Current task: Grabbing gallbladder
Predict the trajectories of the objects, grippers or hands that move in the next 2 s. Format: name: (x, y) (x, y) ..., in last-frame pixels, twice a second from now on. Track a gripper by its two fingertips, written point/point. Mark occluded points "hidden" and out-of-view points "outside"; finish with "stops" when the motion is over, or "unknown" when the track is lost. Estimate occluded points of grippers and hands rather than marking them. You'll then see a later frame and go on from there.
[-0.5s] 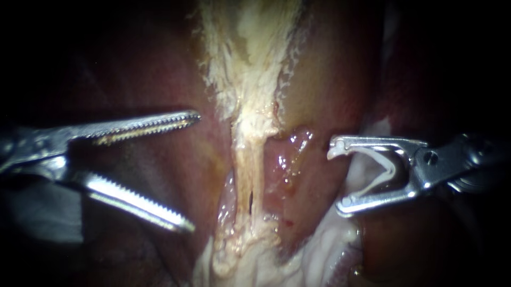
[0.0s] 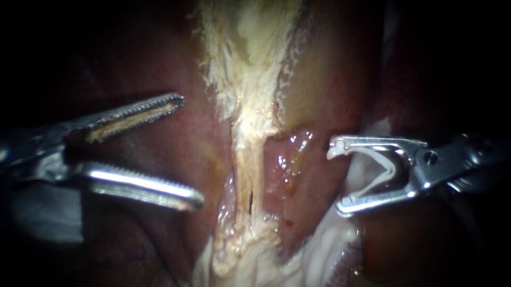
left gripper: (183, 99)/(202, 203) (213, 102)/(243, 184) (233, 99)/(267, 159) (240, 96)/(259, 125) (241, 98)/(243, 107)

